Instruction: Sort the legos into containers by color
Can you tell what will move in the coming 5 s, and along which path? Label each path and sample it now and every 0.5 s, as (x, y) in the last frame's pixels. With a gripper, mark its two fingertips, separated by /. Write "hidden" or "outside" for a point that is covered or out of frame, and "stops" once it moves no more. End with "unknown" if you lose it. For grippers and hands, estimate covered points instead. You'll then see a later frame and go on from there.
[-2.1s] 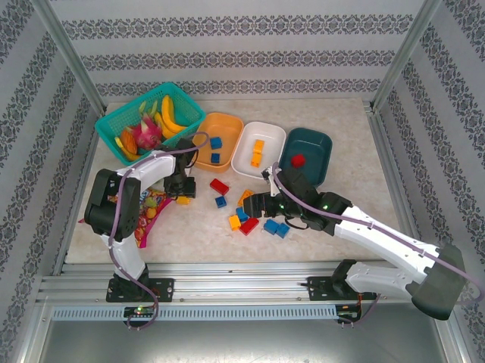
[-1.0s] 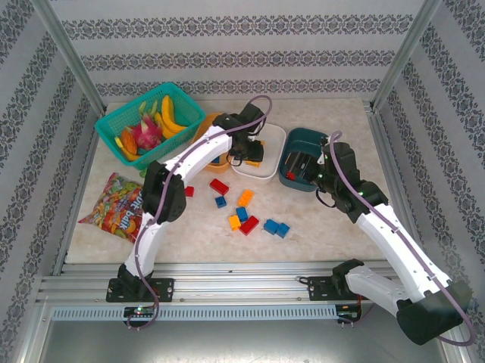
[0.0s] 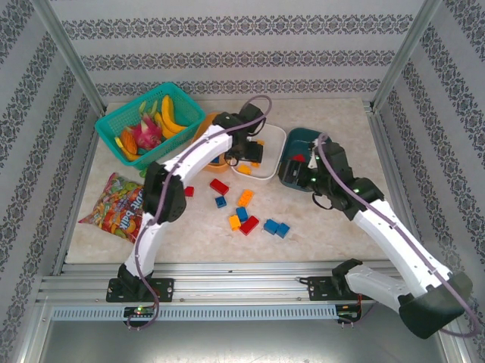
red lego brick: (184, 191) (184, 191) (184, 191) hidden hidden (223, 146) (305, 175) (305, 176) hidden hidden (305, 176)
robot's left gripper: (236, 157)/(255, 160) (162, 185)/(184, 177) (136, 224)/(158, 209) (129, 228)/(151, 212) (138, 222)/(160, 209) (201, 174)/(223, 168) (243, 169)/(265, 168) (234, 172)/(257, 171) (211, 196)/(234, 191) (211, 206)/(229, 202) (214, 206)/(224, 204)
robot's right gripper: (282, 169)/(301, 174) (206, 196)/(223, 185) (186, 200)/(200, 187) (183, 197)/(193, 187) (192, 193)/(197, 188) (270, 147)/(278, 147) (303, 173)/(310, 176) (298, 175)/(312, 179) (274, 162)/(290, 162) (271, 196)/(284, 195) (269, 198)/(283, 198)

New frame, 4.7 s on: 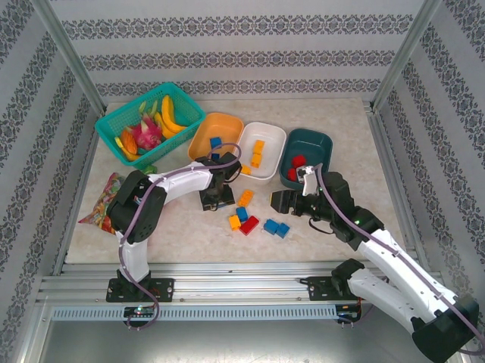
long orange-yellow lego brick: (246, 198) (246, 198) (246, 198) (246, 198) (246, 198) (245, 198) (245, 198) (244, 198) (249, 186) (255, 170) (260, 163)
robot's left gripper: (212, 207)/(227, 204) (213, 204)/(222, 203) (201, 156)/(209, 154) (203, 151)/(211, 149) (200, 156)/(214, 153) (192, 145)/(212, 140) (180, 191)/(201, 186) (171, 200)/(191, 194) (169, 201)/(189, 195) (179, 188)/(198, 181) (184, 181)/(204, 174)
robot's right gripper: (270, 197)/(284, 196) (268, 197)/(282, 197) (258, 166)/(272, 167) (253, 160)/(268, 163) (254, 162)/(269, 166) (251, 177)/(268, 179) (240, 198)/(259, 204) (240, 197)/(252, 202) (237, 196)/(244, 198) (252, 161)/(260, 164) (261, 162)/(268, 164)

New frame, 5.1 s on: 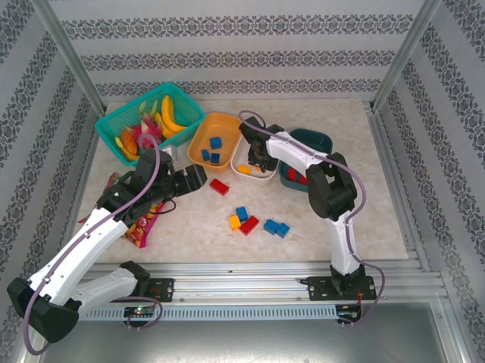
blue lego brick: (242, 214) (242, 214) (242, 214) (242, 214) (242, 214) (242, 214) (237, 199) (219, 148) (224, 151) hidden (227, 152)
robot's left gripper: (184, 181)/(204, 174) (187, 183)/(206, 176) (191, 183)/(211, 176) (213, 204)/(233, 201) (228, 211)/(247, 209) (236, 214)/(247, 213) (239, 196)/(248, 195) (214, 138)/(222, 136) (216, 149)/(229, 147) (196, 145)/(215, 141) (161, 192)/(181, 184)
robot's right gripper: (259, 163)/(269, 166) (256, 150)/(270, 155) (264, 148)/(281, 151) (276, 201)/(292, 201) (277, 213)/(293, 213) (276, 213)/(292, 213) (275, 211)/(291, 211) (253, 179)/(269, 179) (246, 178)/(262, 179) (218, 192)/(236, 185) (216, 195)/(230, 186)

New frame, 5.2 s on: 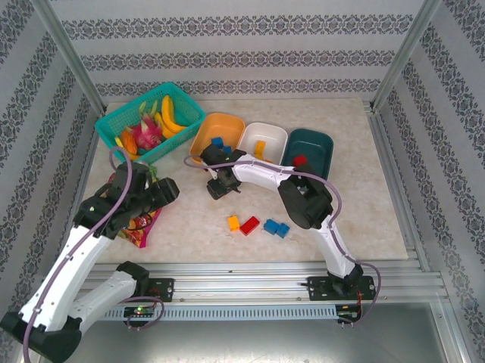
red lego brick: hidden hidden (290, 151) (313, 156) stops
yellow lego brick: (233, 223) (233, 223) (233, 223) (233, 223) (233, 223) (233, 223) (233, 223) (237, 207) (246, 181) (268, 150) (271, 153)
robot's left gripper: (155, 198)/(174, 189) (169, 200)/(186, 192) (223, 176)/(241, 172) (236, 170)/(254, 167) (229, 175)/(248, 172) (217, 197)/(236, 192) (225, 224)/(241, 220) (228, 222)/(235, 220) (251, 154)/(259, 153) (262, 149)/(270, 149) (261, 149)/(275, 148)
robot's right gripper: (217, 194)/(228, 187) (221, 194)/(228, 191) (305, 156)/(312, 158) (309, 154)/(317, 156) (305, 143)/(321, 146) (276, 169)/(294, 169) (268, 219)/(285, 217) (269, 219)/(286, 217) (284, 175)/(303, 179) (293, 165)/(312, 171) (292, 173)/(310, 180)

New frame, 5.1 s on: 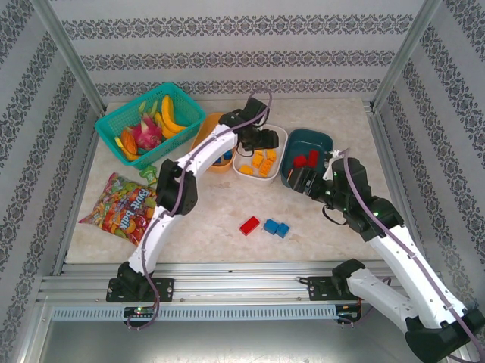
red lego brick: (249, 225) (249, 225) (249, 225) (249, 225) (247, 225) (276, 176) (296, 155) (305, 148) hidden (305, 149) (305, 149)
robot's left gripper: (258, 146)/(273, 145) (244, 172)/(260, 175) (189, 209)/(207, 206) (172, 216)/(189, 212) (171, 216)/(188, 213) (190, 199)/(208, 197) (217, 180)/(235, 179) (226, 183)/(244, 183) (234, 189)/(254, 187) (248, 219)/(267, 208) (260, 236)/(275, 222)
robot's right gripper: (292, 175)/(310, 183) (297, 190)/(314, 198) (253, 215)/(269, 219) (241, 219)/(254, 230) (243, 222)/(249, 227) (274, 169)/(281, 174) (300, 144)/(306, 148) (298, 143)/(308, 150) (303, 128)/(318, 135) (284, 218)/(300, 214) (293, 222)/(309, 217)

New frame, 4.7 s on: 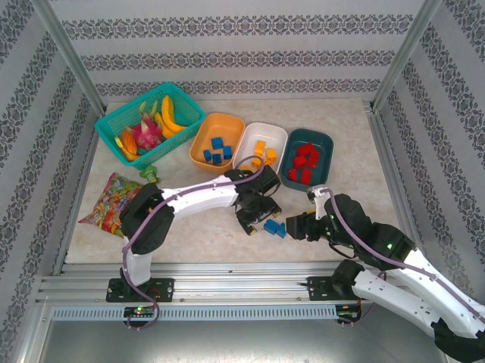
blue lego brick: (271, 226) (271, 226) (273, 226) (246, 169) (230, 132) (231, 140) stops
robot's left gripper: (256, 230)/(274, 217) (263, 235)/(275, 222) (269, 230)/(275, 223) (244, 176)/(251, 170) (225, 133)/(233, 129) (227, 141)/(235, 138) (221, 138)/(236, 133) (232, 196)/(253, 185) (266, 238)/(285, 221) (281, 238)/(289, 228) (280, 231)/(284, 227)
robot's right gripper: (287, 220)/(303, 215) (295, 223)/(312, 219) (297, 223)/(314, 220) (284, 203)/(302, 200) (265, 161)/(284, 164) (266, 155)/(284, 159) (270, 156)/(289, 160) (289, 186)/(309, 188) (296, 220)/(314, 221) (302, 221)/(320, 224) (303, 220)/(321, 223)

